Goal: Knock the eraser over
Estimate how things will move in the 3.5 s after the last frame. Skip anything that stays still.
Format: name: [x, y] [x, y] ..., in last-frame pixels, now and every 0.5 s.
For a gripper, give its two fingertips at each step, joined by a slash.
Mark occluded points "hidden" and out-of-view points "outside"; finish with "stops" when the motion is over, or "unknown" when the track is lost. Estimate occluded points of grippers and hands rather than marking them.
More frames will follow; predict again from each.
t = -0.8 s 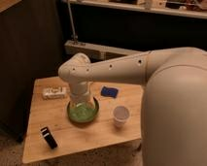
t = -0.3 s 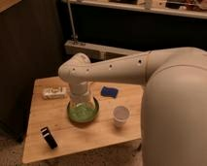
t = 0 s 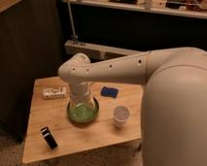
robot's right gripper: [73, 110]/[94, 108] [73, 110]/[94, 108] [73, 110]/[94, 108] [73, 111]/[93, 108] [59, 117]/[72, 113] [33, 128]/[35, 127] [14, 138]/[16, 137] [27, 143]/[29, 142]

